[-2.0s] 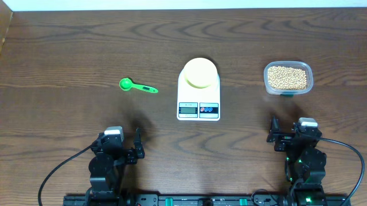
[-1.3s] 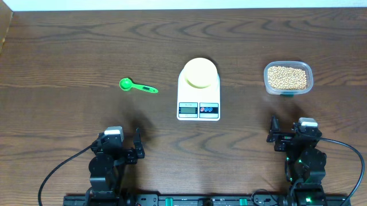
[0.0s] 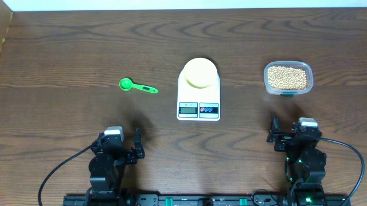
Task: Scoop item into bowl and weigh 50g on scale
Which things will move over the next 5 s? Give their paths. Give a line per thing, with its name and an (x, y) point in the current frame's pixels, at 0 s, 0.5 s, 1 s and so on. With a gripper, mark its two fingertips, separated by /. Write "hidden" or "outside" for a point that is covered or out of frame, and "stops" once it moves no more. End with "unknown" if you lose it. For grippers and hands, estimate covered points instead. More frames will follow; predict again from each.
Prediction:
green measuring scoop: (136, 86) (136, 86) (136, 86) (136, 86) (136, 86) (136, 86) (136, 86) (136, 86) (134, 86) (136, 79) (145, 64)
robot's left gripper: (110, 130)/(138, 130) (118, 129)/(145, 131) (104, 97)/(137, 100) (110, 81)/(140, 79) (108, 90)/(137, 85) (103, 93)/(128, 86) (97, 90)/(120, 82) (100, 91)/(122, 83) (112, 85)/(115, 84) (116, 85)/(117, 84) (120, 65)/(121, 65)
robot's right gripper: (273, 118)/(304, 120) (274, 115)/(304, 118) (294, 88)/(334, 88) (278, 77)/(313, 75) (245, 83)/(268, 79) (240, 89)/(261, 87) (240, 90)/(261, 87) (240, 89)/(261, 87) (240, 89)/(261, 87) (240, 89)/(261, 87) (240, 79)/(258, 77)

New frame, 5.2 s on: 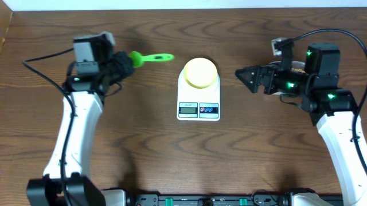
green measuring scoop: (149, 58) (195, 69) (215, 78) (215, 76) (215, 75) (215, 75) (216, 75) (217, 77) (221, 73) (247, 66) (274, 63)
robot's left gripper: (134, 59)/(135, 59) (186, 72)/(187, 71) (199, 75)/(200, 74) (198, 72)/(199, 72) (198, 71)/(199, 71) (198, 72)/(199, 72) (199, 72)/(200, 72) (201, 73)/(202, 73) (195, 73)/(208, 72) (185, 95)/(199, 99) (206, 116)/(220, 123)
robot's right gripper: (235, 73)/(253, 70) (227, 72)/(240, 71) (220, 78)/(228, 76) (222, 79)/(226, 78) (225, 79)/(225, 79) (224, 78)/(226, 78) (224, 77)/(226, 77) (224, 75)/(224, 75) (225, 74)/(225, 74) (250, 58)/(250, 58) (281, 69)/(281, 69)

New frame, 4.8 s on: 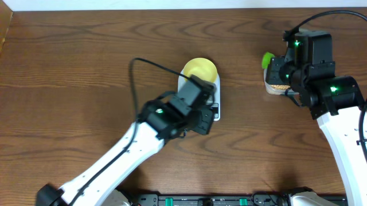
robot's left gripper: (201, 112)/(214, 119) (210, 115)/(223, 124) (209, 108)/(221, 117) (203, 107)/(215, 115) (202, 107)/(215, 115) (204, 108)/(216, 116) (205, 110)/(218, 117) (207, 109)/(220, 116) (203, 108)/(216, 116) (194, 101)/(211, 109) (180, 110)/(198, 118)
robot's right gripper: (274, 64)/(274, 64) (288, 73)/(288, 73) (289, 75)/(289, 75) (289, 75)/(289, 75) (289, 75)/(289, 75) (289, 75)/(289, 75) (289, 75)/(289, 75) (289, 75)/(289, 75) (289, 75)/(289, 75) (289, 76)/(289, 76) (291, 79)/(291, 79)

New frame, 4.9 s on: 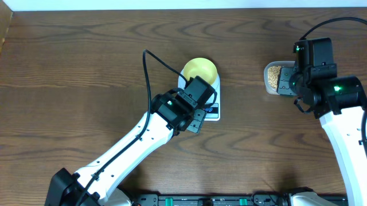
green measuring scoop: hidden hidden hidden hidden hidden (290, 82) (290, 80) (291, 79) (296, 77) (295, 71) (275, 62)
robot's left gripper: (180, 110)/(198, 118) (172, 107)/(195, 116) (168, 104)/(197, 118) stops
robot's right gripper: (290, 78)/(290, 78) (302, 82)/(302, 82) (306, 86)/(306, 86) (302, 77)/(302, 77) (292, 78)/(292, 78) (289, 79)/(289, 79) (291, 78)/(291, 78) (292, 77)/(292, 77) (307, 75)/(307, 75) (304, 73)/(304, 73) (293, 62)/(293, 62)

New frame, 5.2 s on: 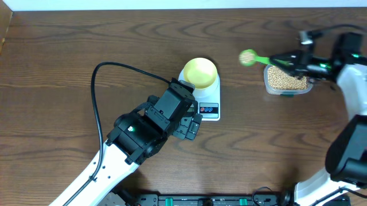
green measuring scoop: (258, 59) (217, 57) (208, 66) (209, 70) (205, 70) (205, 65) (204, 62) (208, 61) hidden hidden hidden
robot's right gripper: (271, 59)/(271, 59) (227, 55)/(227, 55) (216, 63)/(216, 63) (214, 68)/(214, 68) (206, 65)/(206, 65) (208, 66)/(208, 66) (208, 62)/(208, 62) (211, 63)/(211, 63) (274, 53)/(274, 53) (304, 70)/(304, 70) (297, 75)/(297, 75)

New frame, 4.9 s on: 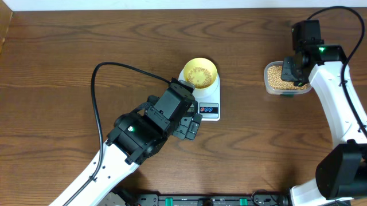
green measuring scoop: hidden hidden hidden hidden (287, 81) (289, 81) (296, 81) (296, 76) (293, 70) (269, 62) (244, 55)
robot's right gripper: (298, 75)/(298, 75) (294, 79)/(294, 79) (284, 81)/(284, 81) (290, 81)/(290, 81) (288, 80)/(288, 80) (289, 80)/(289, 80) (304, 81)/(304, 81) (305, 77)/(305, 77) (303, 71)/(303, 71) (281, 62)/(281, 62) (245, 54)/(245, 54)

